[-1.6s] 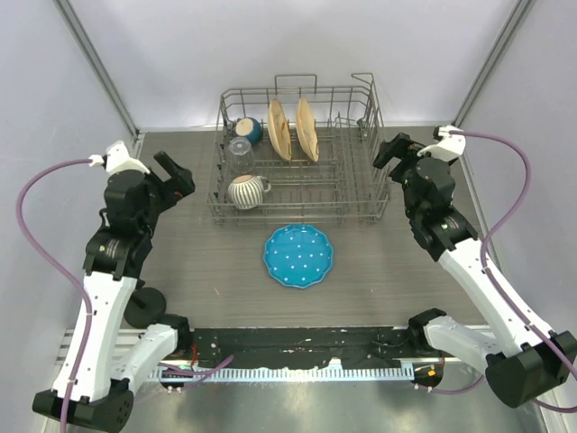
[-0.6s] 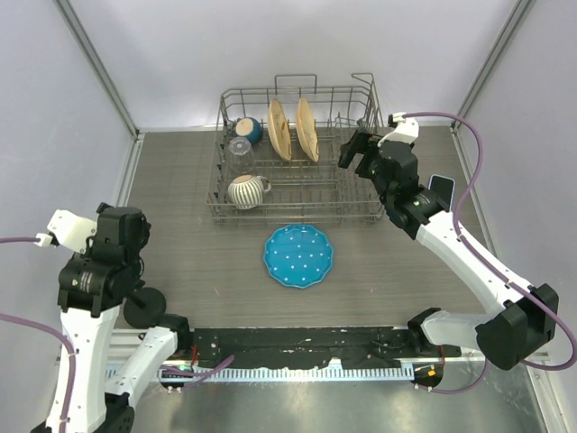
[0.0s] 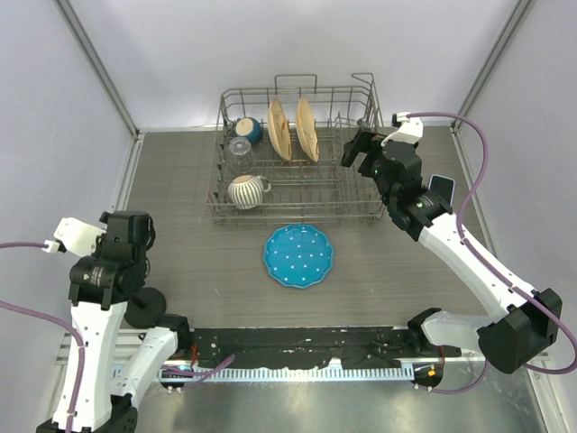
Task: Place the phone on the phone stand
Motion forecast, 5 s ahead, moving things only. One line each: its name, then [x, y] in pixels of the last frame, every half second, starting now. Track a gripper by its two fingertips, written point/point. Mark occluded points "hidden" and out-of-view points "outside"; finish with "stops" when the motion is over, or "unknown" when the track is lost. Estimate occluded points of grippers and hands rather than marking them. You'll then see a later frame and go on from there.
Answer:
black phone stand: [141, 302] [141, 302] [141, 302] [141, 302] [141, 302] [141, 302] [141, 302] [158, 291] [209, 258] [213, 257] [216, 256]
robot's left gripper: [115, 268]/[131, 234] [119, 268]/[131, 238] [113, 267]/[135, 234] [102, 254]/[125, 218] [116, 251]/[142, 219] [90, 263]/[117, 238] [96, 259]/[124, 237] [104, 257]/[133, 236] [130, 256]/[157, 236] [166, 266]/[192, 248] [182, 256]/[207, 244]
robot's right gripper: [347, 145]/[379, 153] [349, 145]/[382, 153] [307, 156]/[335, 154] [193, 243]/[207, 222] [151, 263]/[167, 261] [124, 287]/[140, 288] [122, 287]/[135, 288] [130, 283]/[137, 284] [198, 242]/[206, 245] [211, 234]/[223, 242] [243, 202]/[261, 205]

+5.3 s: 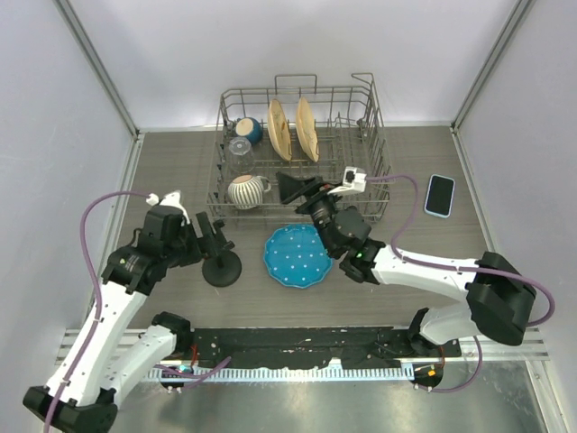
wire dish rack: [300, 155] [300, 155] [300, 155] [300, 155] [300, 155] [300, 155] [300, 155] [300, 155] [306, 154] [352, 176] [359, 180]
blue polka-dot plate: [298, 256] [298, 256] [298, 256] [298, 256] [298, 256] [298, 256] [298, 256] [298, 256] [298, 256] [349, 276] [356, 279]
striped mug: [247, 191] [247, 191] [247, 191] [247, 191] [247, 191] [247, 191] [247, 191] [247, 191] [255, 193] [323, 233] [334, 240]
blue mug: [248, 130] [248, 130] [248, 130] [248, 130] [248, 130] [248, 130] [248, 130] [248, 130] [250, 132] [280, 171] [286, 178]
clear drinking glass: [241, 154] [241, 154] [241, 154] [241, 154] [241, 154] [241, 154] [241, 154] [241, 154] [244, 157] [290, 199] [298, 206]
tan plate: [279, 130] [279, 130] [279, 130] [279, 130] [279, 130] [279, 130] [279, 130] [279, 130] [281, 131] [317, 159] [323, 164]
tan plate: [307, 130] [307, 130] [307, 130] [307, 130] [307, 130] [307, 130] [307, 130] [307, 130] [309, 128] [343, 149] [349, 152]
robot's left gripper: [193, 253]/[220, 245] [202, 240]/[233, 235] [206, 234]/[229, 231] [214, 234]/[230, 234] [222, 238]/[223, 238] [210, 229]/[239, 245] [214, 231]/[235, 242] [223, 237]/[229, 241] [214, 222]/[244, 240] [236, 199]/[264, 218] [254, 214]/[281, 216]
robot's right gripper: [278, 174]/[299, 178] [302, 166]/[324, 172] [301, 170]/[324, 174] [305, 167]/[328, 171] [306, 166]/[329, 170] [302, 171]/[326, 174] [299, 170]/[324, 173] [300, 171]/[325, 173] [335, 157]/[363, 161] [420, 148]/[447, 162] [362, 163]/[391, 167]

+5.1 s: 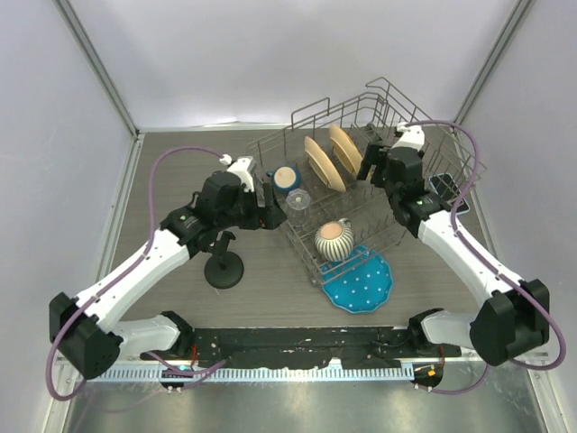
wire dish rack: [360, 180] [360, 180] [360, 180] [359, 180] [352, 171] [330, 152] stops
striped mug: [334, 240] [334, 240] [334, 240] hidden [317, 226] [275, 191] stops
blue mug: [286, 179] [286, 179] [286, 179] [285, 177] [281, 164] [269, 131] stops
clear drinking glass: [298, 207] [298, 207] [298, 207] [298, 205] [288, 192] [263, 155] stops
tan plate: [324, 164] [324, 164] [324, 164] [323, 163] [317, 153] [301, 129] stops
tan plate: [349, 152] [349, 152] [349, 152] [348, 152] [343, 145] [329, 126] stops
robot's left gripper: [260, 215]/[285, 216] [283, 224]/[300, 220] [319, 238]/[335, 243] [371, 277]/[383, 295] [348, 262]/[363, 279] [285, 225]/[312, 235] [285, 208]/[310, 227] [262, 209]/[289, 230] [261, 209]/[288, 232] [268, 215]/[293, 240] [274, 220]/[298, 247]
robot's right gripper: [364, 163]/[393, 168] [388, 158]/[419, 166] [392, 162]/[423, 171] [466, 168]/[493, 189] [459, 167]/[486, 187] [435, 163]/[465, 180] [425, 145]/[461, 156] [452, 115]/[488, 114] [470, 128]/[505, 129] [447, 176]/[476, 172] [446, 174]/[474, 177]

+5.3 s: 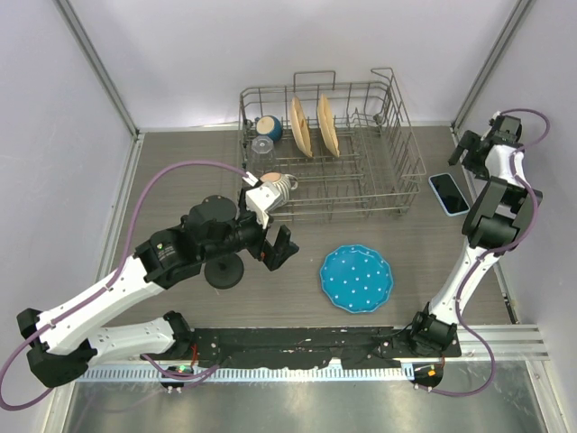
phone with light blue case: [449, 195] [449, 195] [449, 195] [448, 195] [443, 195] [442, 195] [442, 195] [441, 195] [438, 194] [434, 192] [434, 189]
robot's right gripper: [449, 165]/[474, 176] [451, 169]/[469, 187] [449, 166]/[466, 186] [445, 176]/[463, 195] [441, 178]/[457, 198] [439, 180]/[460, 197] [438, 177]/[459, 195] [438, 183]/[459, 200] [429, 184]/[450, 201] [419, 190]/[445, 200] [417, 190]/[440, 198]

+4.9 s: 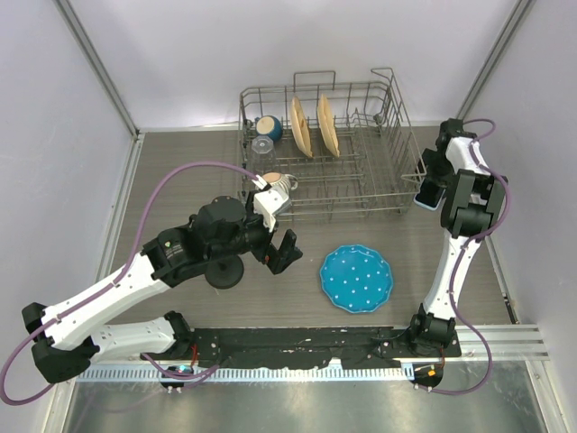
phone with light blue case: [434, 189] [433, 189] [446, 180] [438, 142] [351, 123] [302, 143] [272, 165] [256, 173] [253, 176] [250, 181] [253, 187]
robot's left gripper: [279, 226]/[302, 253] [280, 227]/[302, 254] [278, 225]/[302, 252] [275, 224]/[300, 250] [272, 221]/[296, 248] [231, 160]/[270, 176] [221, 163]/[260, 176] [224, 163]/[258, 172] [222, 162]/[253, 169] [233, 163]/[250, 167] [235, 161]/[255, 166]
robot's right gripper: [416, 189]/[441, 198] [420, 190]/[440, 198] [428, 189]/[450, 200] [458, 138]/[482, 153] [365, 102]/[386, 97] [297, 155]/[313, 147] [262, 175]/[282, 167] [247, 186]/[267, 175] [243, 192]/[263, 178] [239, 198]/[258, 181] [241, 205]/[260, 184]

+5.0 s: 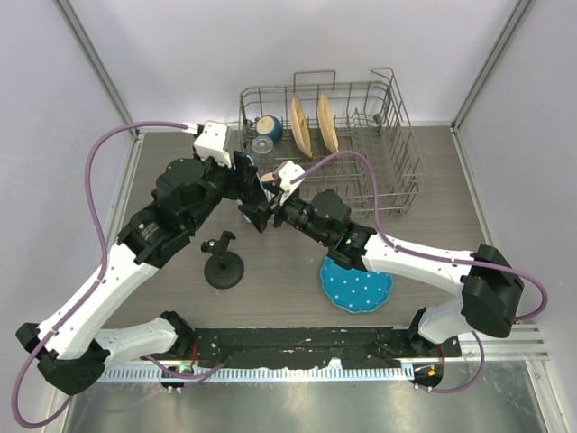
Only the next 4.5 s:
phone with light blue case: [252, 188] [260, 185] [264, 186] [265, 187] [263, 187] [226, 190] [191, 207] [188, 234] stops
robot's left gripper: [235, 161]/[255, 166] [245, 168]/[257, 172] [252, 171]/[263, 175] [253, 172]/[266, 177] [258, 173]/[262, 174] [225, 169]/[229, 170] [191, 195]/[195, 195] [178, 221]/[182, 222] [181, 222]/[185, 223] [183, 222]/[187, 223]
robot's right gripper: [241, 205]/[260, 184] [248, 201]/[267, 179] [254, 201]/[272, 179] [254, 204]/[271, 181] [255, 203]/[273, 180] [280, 186]/[304, 166] [258, 190]/[279, 159] [249, 230]/[255, 216] [237, 231]/[242, 219] [233, 240]/[239, 223]

